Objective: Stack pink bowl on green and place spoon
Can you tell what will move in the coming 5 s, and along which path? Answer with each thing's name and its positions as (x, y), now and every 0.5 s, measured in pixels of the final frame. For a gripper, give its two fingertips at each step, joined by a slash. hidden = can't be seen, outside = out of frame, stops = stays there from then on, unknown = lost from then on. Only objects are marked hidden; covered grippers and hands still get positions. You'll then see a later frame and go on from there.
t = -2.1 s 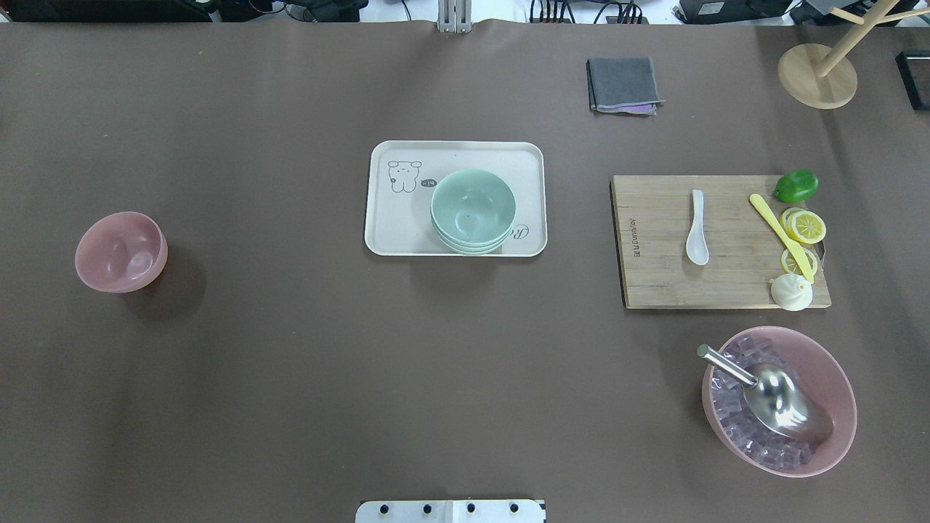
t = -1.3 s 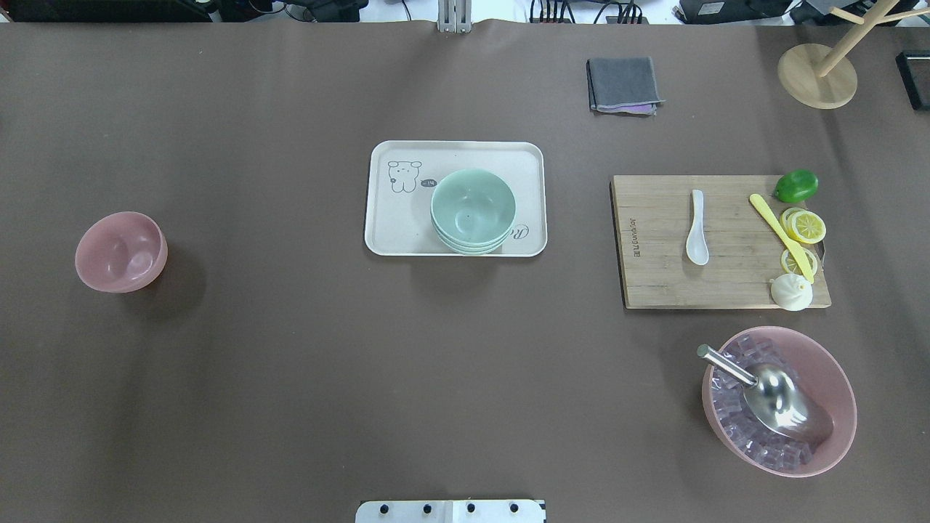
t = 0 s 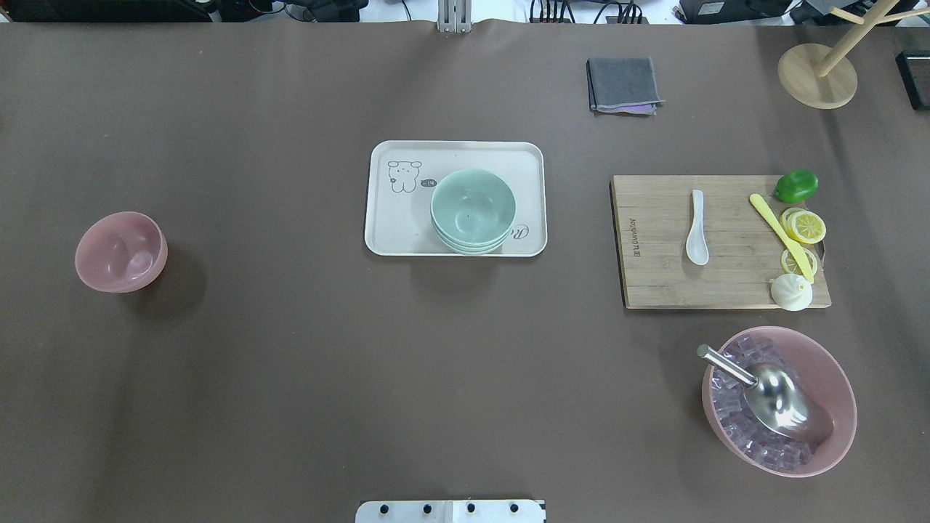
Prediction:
small pink bowl: (121, 253) (121, 253) (121, 253) (121, 253) (121, 253) (158, 234) (240, 202) (406, 183) (453, 179) (476, 181) (486, 190)
robot's left gripper: outside outside outside/(17, 204) (55, 247)/(108, 246) (82, 257)/(118, 257) (121, 243)/(125, 243) (236, 210)/(239, 209) (369, 199)/(373, 198) (423, 186)/(426, 185) (432, 198)/(435, 197) (442, 203)/(446, 202)
robot's right gripper: outside outside (898, 182)/outside (871, 188)/(913, 167) (854, 190)/(897, 172) (849, 188)/(893, 171) (808, 181)/(855, 169) (733, 195)/(781, 191) (686, 215)/(730, 217) (678, 222)/(721, 224) (675, 225)/(718, 227)

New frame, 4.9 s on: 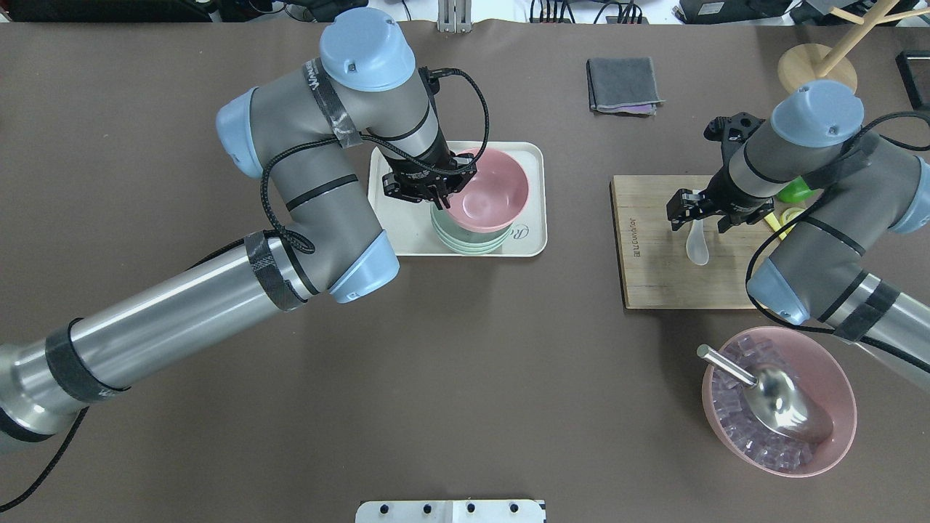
white ceramic spoon: (697, 232) (697, 232) (697, 233) (684, 231) (618, 219) (552, 206) (492, 195) stops
robot's left gripper: (441, 203)/(445, 202) (445, 202)/(448, 201) (442, 202)/(454, 199) (414, 199)/(469, 186) (341, 201)/(397, 190) (227, 214)/(283, 210) (216, 216)/(272, 211) (170, 201)/(226, 195) (8, 199)/(65, 203) outside outside
robot's right gripper: (676, 225)/(718, 227) (675, 226)/(717, 228) (681, 228)/(713, 230) (687, 224)/(699, 225) (640, 198)/(652, 200) (531, 175)/(543, 179) (489, 183)/(502, 189) (502, 169)/(544, 189) (673, 139)/(729, 153) (865, 134)/(921, 132) outside

